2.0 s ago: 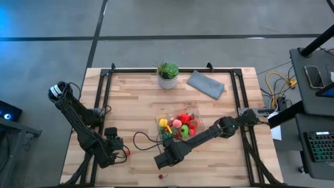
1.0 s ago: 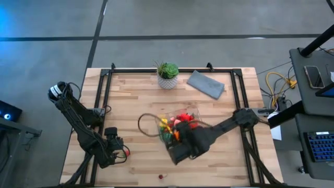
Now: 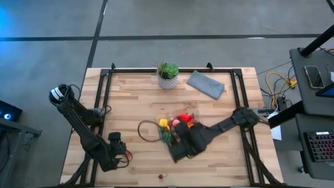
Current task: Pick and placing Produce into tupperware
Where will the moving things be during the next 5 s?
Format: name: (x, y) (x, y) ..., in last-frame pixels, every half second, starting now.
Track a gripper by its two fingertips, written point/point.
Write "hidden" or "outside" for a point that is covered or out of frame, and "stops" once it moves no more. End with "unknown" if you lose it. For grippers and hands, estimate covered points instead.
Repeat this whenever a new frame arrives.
red toy strawberry: (127, 152) hidden hidden hidden hidden (168, 129) (170, 128) hidden (172, 129) stops
robot's left gripper: (122, 148)/(122, 158) (124, 149)/(124, 158) (126, 148)/(127, 156) (128, 149)/(128, 153) (138, 137)/(138, 141) (163, 127)/(163, 131) (175, 121)/(176, 126) (163, 126)/(165, 136) (153, 150)/(152, 163) (160, 167)/(157, 180) (163, 169)/(162, 181)
robot's right gripper: (175, 135)/(187, 129) (177, 140)/(189, 133) (177, 140)/(188, 132) (177, 139)/(188, 132) (178, 133)/(190, 124) (190, 143)/(198, 131) (202, 135)/(208, 124) (207, 131)/(212, 122) (203, 141)/(207, 132) stops

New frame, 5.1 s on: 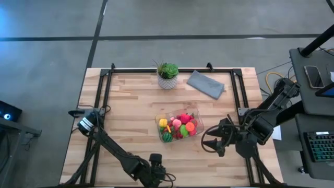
robot's left gripper: (164, 170)/(162, 181) (162, 173)/(161, 182) (164, 173)/(162, 182) (162, 173)/(160, 182) (163, 175)/(161, 184) (162, 172)/(161, 181) (162, 175)/(162, 178) (166, 167)/(166, 170) (174, 122)/(175, 125) (175, 117)/(178, 125) (168, 125)/(166, 135)
robot's right gripper: (203, 142)/(207, 133) (203, 143)/(207, 134) (203, 143)/(207, 134) (203, 143)/(207, 134) (203, 143)/(207, 134) (203, 142)/(207, 134) (203, 142)/(208, 134) (203, 142)/(208, 133) (202, 137)/(206, 127) (206, 134)/(209, 123) (208, 136)/(209, 125)

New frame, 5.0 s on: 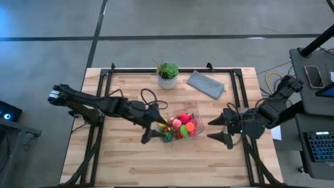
robot's left gripper: (168, 125)/(166, 135) (154, 121)/(150, 129) (138, 111)/(135, 118) (131, 107)/(130, 114) (131, 105)/(133, 110) (132, 104)/(134, 110) stops
robot's right gripper: (208, 136)/(209, 125) (210, 128)/(206, 118) (224, 112)/(219, 103) (221, 116)/(218, 106) (217, 117)/(214, 107) stops

